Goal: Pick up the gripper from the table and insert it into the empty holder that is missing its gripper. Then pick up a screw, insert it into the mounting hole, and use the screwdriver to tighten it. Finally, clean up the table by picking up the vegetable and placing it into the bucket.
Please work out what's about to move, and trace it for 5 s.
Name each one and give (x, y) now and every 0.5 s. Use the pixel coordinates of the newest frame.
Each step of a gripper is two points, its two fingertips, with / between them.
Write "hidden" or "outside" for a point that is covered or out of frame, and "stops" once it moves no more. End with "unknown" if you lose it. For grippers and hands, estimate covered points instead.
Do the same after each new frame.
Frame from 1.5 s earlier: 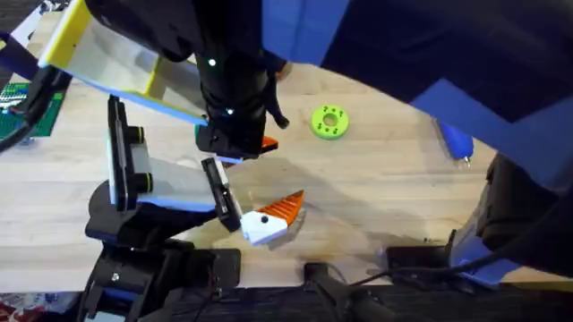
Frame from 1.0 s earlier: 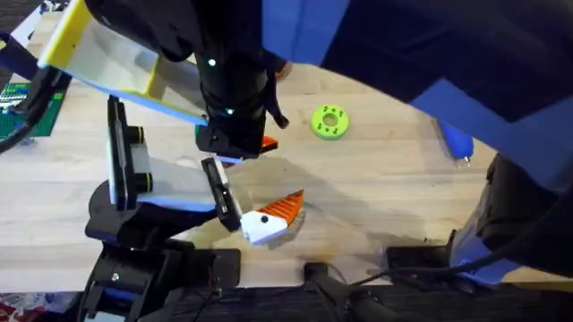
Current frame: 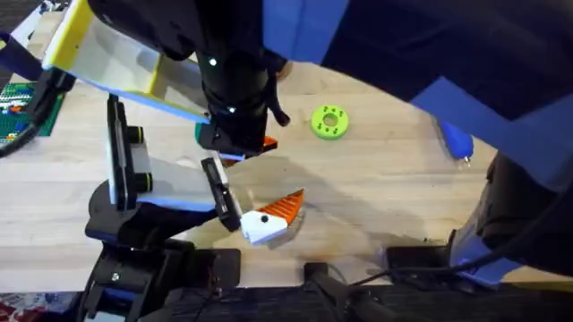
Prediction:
robot's right gripper: (243, 143)/(243, 143) (242, 146)/(242, 146) (242, 146)/(242, 146) (239, 170)/(249, 115) (244, 129)/(263, 72) (255, 102)/(282, 46) (284, 133)/(309, 77) (322, 154)/(343, 102) (319, 153)/(339, 99) stops

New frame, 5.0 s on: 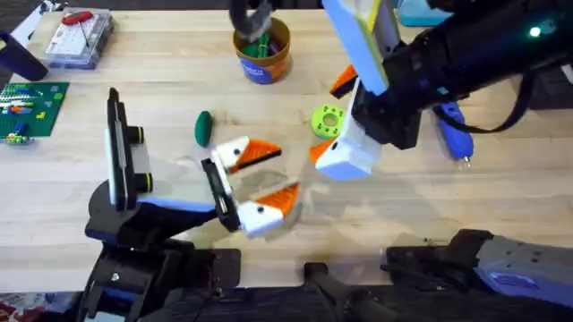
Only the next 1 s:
robot's left gripper: (287, 155)/(301, 183) (294, 169)/(294, 169) (294, 169)/(294, 169)

